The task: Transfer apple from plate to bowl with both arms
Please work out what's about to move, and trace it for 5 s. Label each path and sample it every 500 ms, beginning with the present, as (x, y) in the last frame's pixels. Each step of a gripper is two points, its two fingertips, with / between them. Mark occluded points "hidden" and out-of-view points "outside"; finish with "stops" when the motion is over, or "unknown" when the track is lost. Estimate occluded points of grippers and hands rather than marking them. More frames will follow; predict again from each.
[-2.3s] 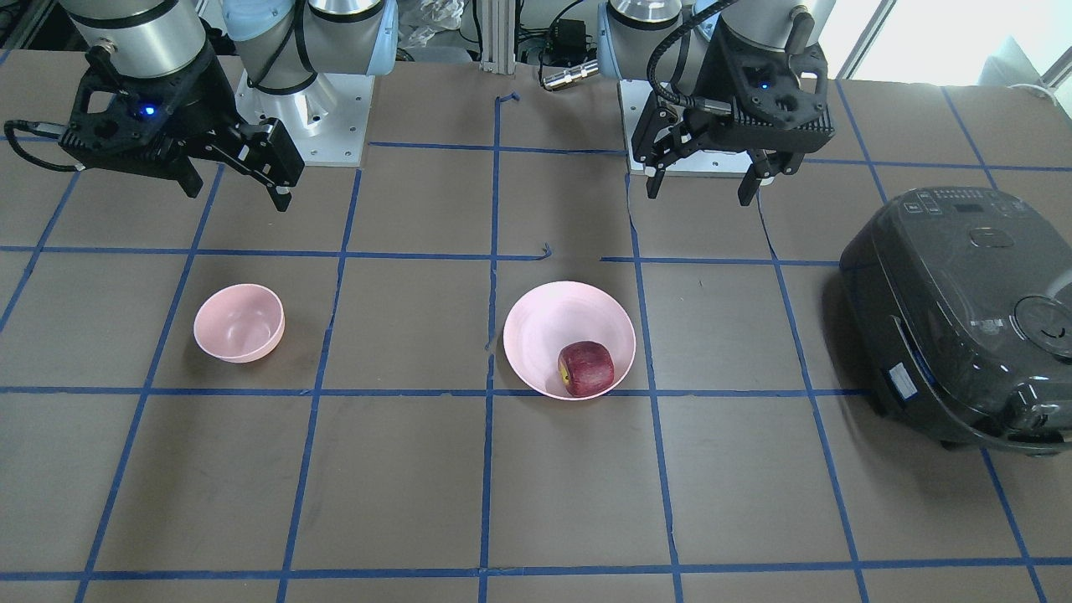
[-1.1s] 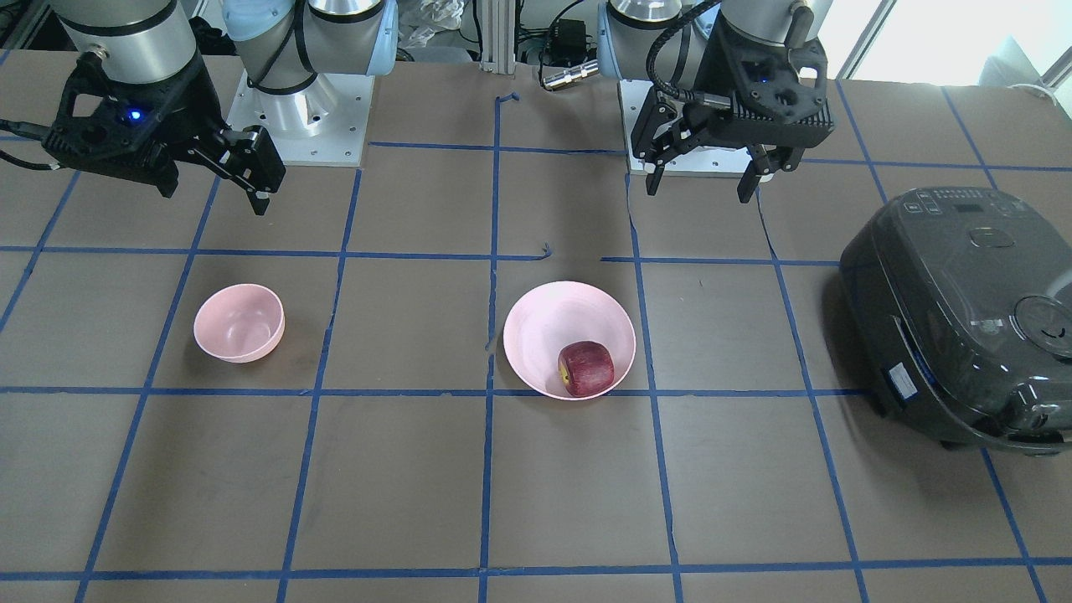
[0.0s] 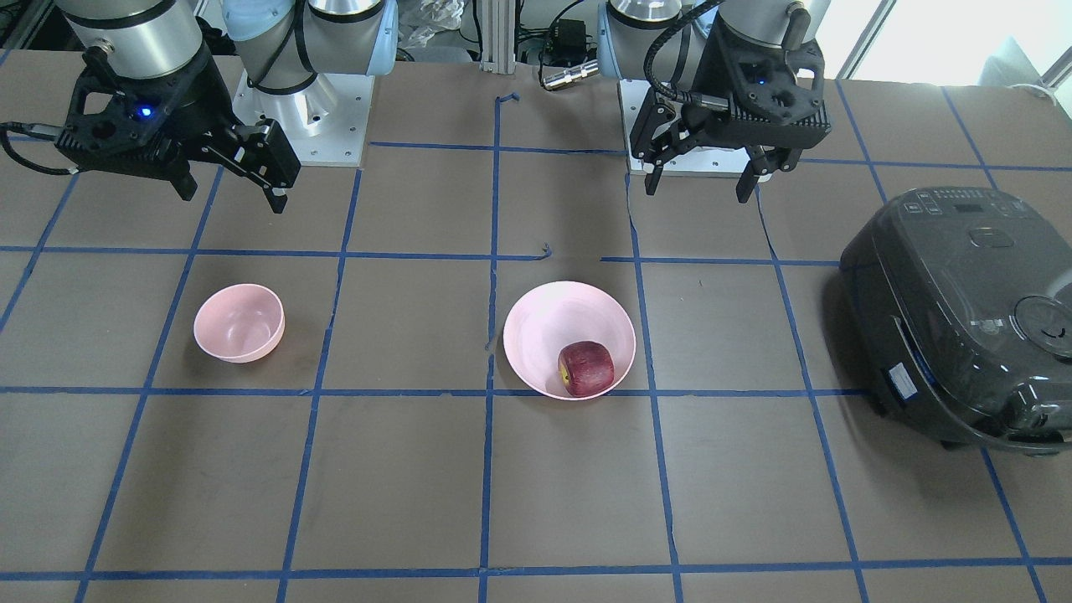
robot's left gripper: (735, 197)/(652, 192) (736, 197)/(654, 192) (739, 198)/(656, 193) (739, 198)/(657, 193) (741, 201)/(659, 196) (726, 227)/(649, 229) (672, 281)/(608, 296) (625, 335)/(569, 351) (615, 352)/(563, 368) (608, 361)/(568, 373) (612, 366)/(567, 377)
robot's right gripper: (278, 207)/(196, 195) (279, 208)/(197, 196) (278, 208)/(195, 195) (277, 210)/(195, 197) (276, 210)/(193, 197) (272, 211)/(189, 199) (218, 226)/(138, 217) (172, 277)/(101, 270) (221, 296)/(160, 296) (242, 308)/(188, 310) (220, 310)/(207, 310)

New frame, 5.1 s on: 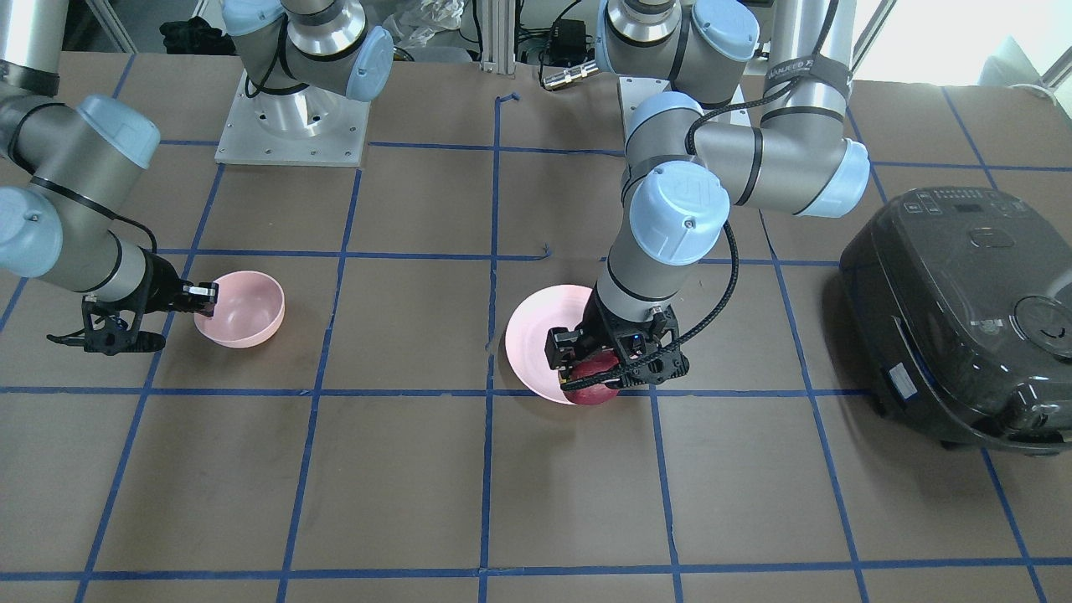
red apple: (591, 379) (588, 363) (584, 347) (579, 342) (545, 329) (494, 320) (428, 317) (412, 317) stops
small pink bowl: (239, 310) (306, 308) (373, 307) (406, 308) (409, 317) stops
robot's left gripper: (612, 364)/(566, 373) (612, 337)/(561, 341) (612, 329)/(558, 331) (606, 327)/(552, 329) (584, 315)/(531, 321) (502, 290)/(454, 305) (439, 294)/(397, 313) (437, 302)/(395, 322) (442, 299)/(384, 323) (480, 244)/(411, 263) (550, 153)/(471, 153)
robot's right gripper: (216, 310)/(207, 310) (244, 307)/(241, 307) (341, 304)/(339, 304) (380, 301)/(377, 300) (384, 309)/(371, 307) (339, 338)/(283, 326) (233, 333)/(167, 319) (209, 311)/(139, 296) (194, 291)/(119, 275) (213, 259)/(130, 247) (279, 241)/(192, 237)

